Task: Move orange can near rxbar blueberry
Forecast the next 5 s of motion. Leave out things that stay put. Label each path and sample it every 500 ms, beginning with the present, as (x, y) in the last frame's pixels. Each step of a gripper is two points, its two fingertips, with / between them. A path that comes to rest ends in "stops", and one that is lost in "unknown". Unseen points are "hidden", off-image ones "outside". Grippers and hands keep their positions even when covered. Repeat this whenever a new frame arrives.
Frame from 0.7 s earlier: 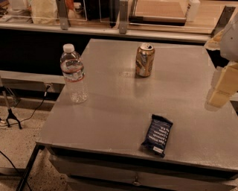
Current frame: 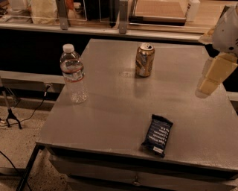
orange soda can: (145, 60) (145, 60) (145, 60) (145, 60) (145, 60) (145, 60) (146, 59) (150, 60) (156, 65) (160, 70) (158, 75)
robot gripper with yellow fingers: (200, 95)/(199, 40) (184, 75)/(188, 29) (169, 64)/(176, 24) (156, 60)/(164, 26) (147, 61)/(155, 31) (140, 62)/(147, 41) (140, 61)/(144, 46) (144, 61)/(147, 47) (152, 66)/(154, 49) (157, 72)/(159, 52) (156, 77)/(158, 57)

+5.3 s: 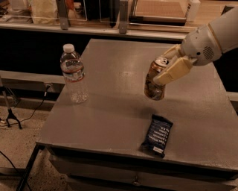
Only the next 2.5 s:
orange soda can: (157, 79) (155, 85) (154, 91) (152, 91) (153, 92) (153, 94)
robot gripper with yellow fingers: (155, 81)/(156, 61) (154, 88)/(155, 68) (152, 94)/(153, 73) (150, 95)/(151, 73) (161, 100)/(158, 67) (172, 104)/(166, 61)

